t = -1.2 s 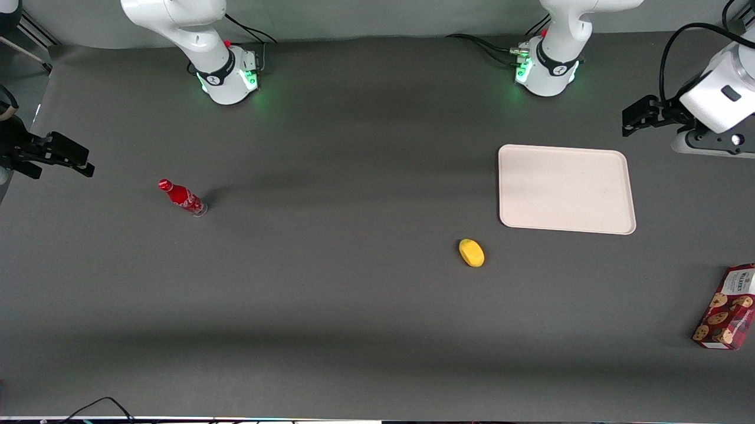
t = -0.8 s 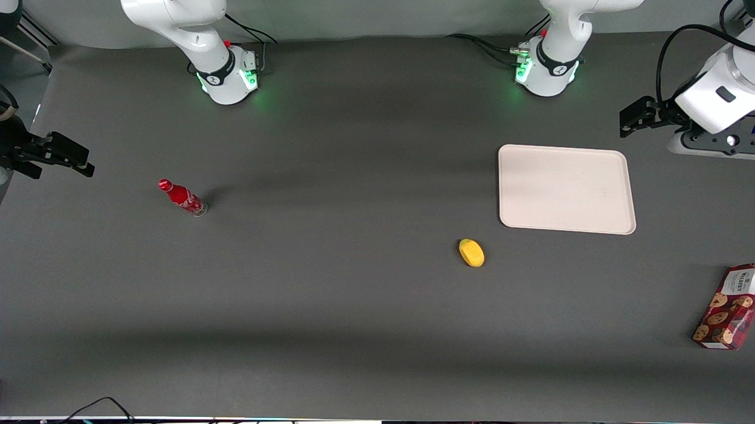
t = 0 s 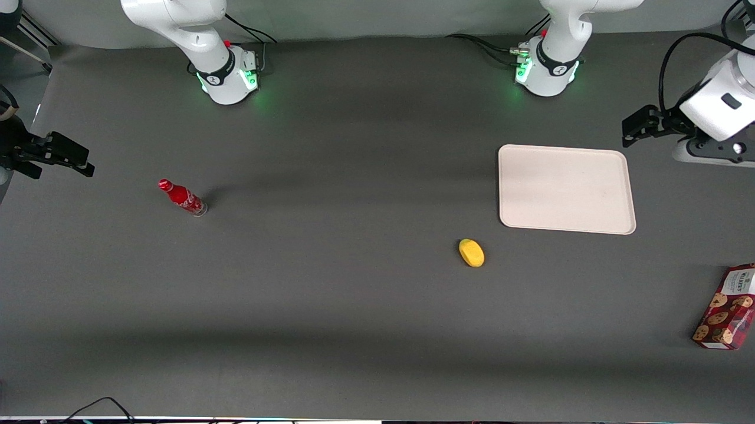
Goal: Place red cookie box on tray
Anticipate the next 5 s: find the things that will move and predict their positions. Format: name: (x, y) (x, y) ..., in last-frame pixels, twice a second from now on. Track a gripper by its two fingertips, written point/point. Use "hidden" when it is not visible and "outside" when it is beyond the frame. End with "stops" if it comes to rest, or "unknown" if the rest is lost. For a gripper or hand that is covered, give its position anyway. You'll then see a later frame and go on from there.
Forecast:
gripper: (626, 143)/(677, 147) (683, 167)/(737, 176) outside outside (748, 262)/outside (743, 287)/outside (726, 288)/outside (714, 283)/(752, 308) (706, 281)/(741, 306) (712, 289)/(733, 303) (719, 294)/(727, 299)

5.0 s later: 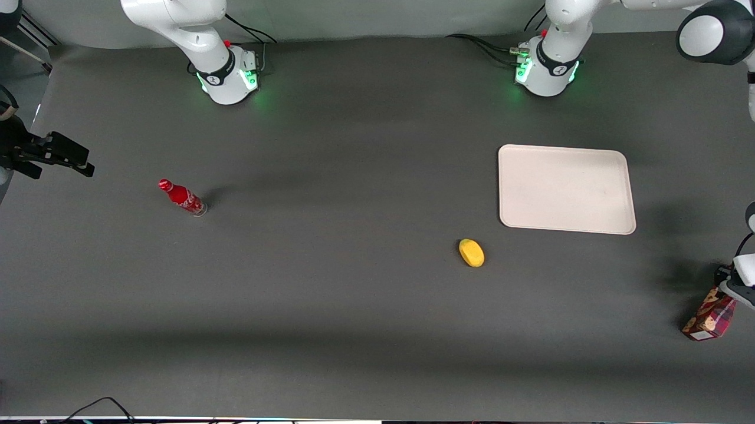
red cookie box: (720, 305) (744, 277) (743, 243) (727, 206) (693, 189) (655, 189) (638, 190) (632, 184) (625, 182) stops
gripper: (720, 294)/(727, 299) (749, 267)/(754, 270) outside (742, 193)/(748, 193) (679, 179)/(683, 179) (643, 185)/(647, 185) (632, 188)/(636, 188) (626, 180)/(630, 180) (620, 178)/(625, 178) (610, 173)/(635, 174) (640, 178)/(677, 181)

